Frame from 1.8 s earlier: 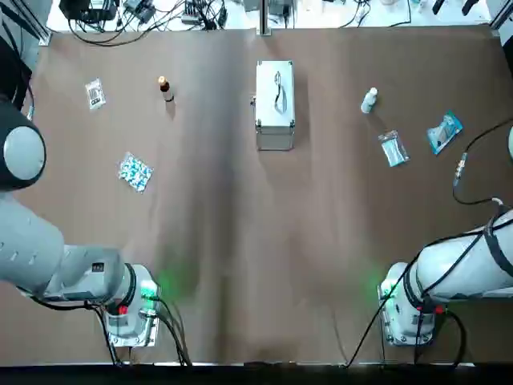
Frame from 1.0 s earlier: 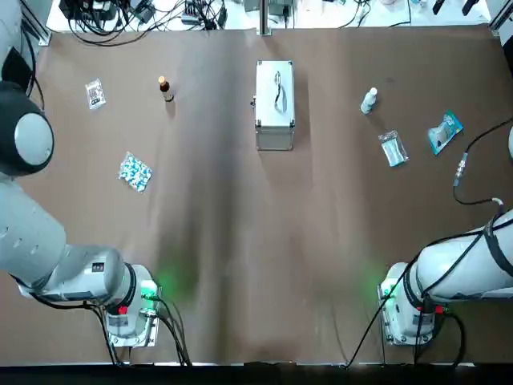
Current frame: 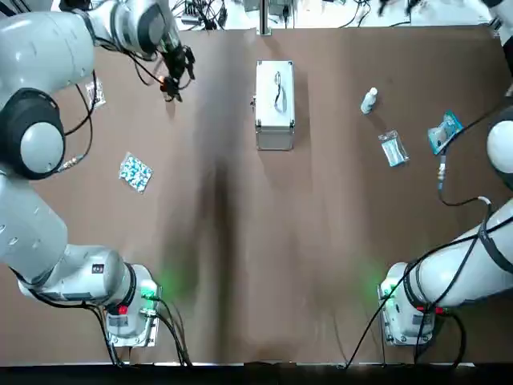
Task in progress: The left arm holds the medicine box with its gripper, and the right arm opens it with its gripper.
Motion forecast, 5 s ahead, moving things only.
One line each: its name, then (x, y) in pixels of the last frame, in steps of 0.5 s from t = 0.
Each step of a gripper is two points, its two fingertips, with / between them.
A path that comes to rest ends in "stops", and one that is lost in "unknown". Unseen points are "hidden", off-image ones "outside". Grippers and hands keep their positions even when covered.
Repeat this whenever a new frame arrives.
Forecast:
left gripper: (180, 101)/(193, 79) (209, 116)/(214, 95) (226, 117)/(229, 96) (241, 114)/(242, 94) (250, 118)/(252, 100) (253, 118)/(255, 101) (253, 113)/(255, 99) stops
right gripper: (380, 15)/(407, 14) (325, 36)/(350, 39) (300, 53)/(324, 56) (282, 69)/(306, 71) (276, 73)/(299, 76) (272, 79)/(295, 83) (270, 87)/(289, 90) (271, 90)/(285, 93) (272, 89)/(282, 91) stops

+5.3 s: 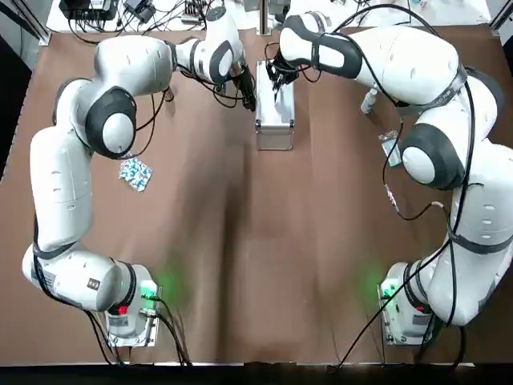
silver metal medicine box: (275, 104) (276, 102) (278, 99) (281, 98) stops
right gripper: (274, 90)/(277, 91) (282, 84)/(286, 86) (291, 79)/(294, 80) (306, 78)/(310, 79) (310, 79)/(313, 79) (312, 79)/(316, 80) (318, 72)/(328, 76) (323, 65)/(340, 71) (362, 41)/(383, 47) (396, 27)/(422, 31) (430, 14)/(459, 17)

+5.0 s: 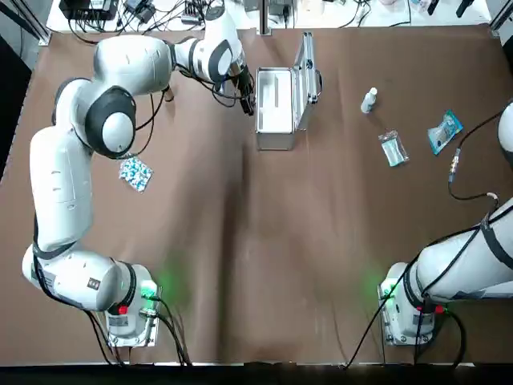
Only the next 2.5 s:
left gripper: (251, 115)/(252, 99) (222, 95)/(231, 79) (193, 75)/(209, 59) (154, 50)/(178, 38) (104, 28)/(132, 22) (79, 19)/(107, 16)

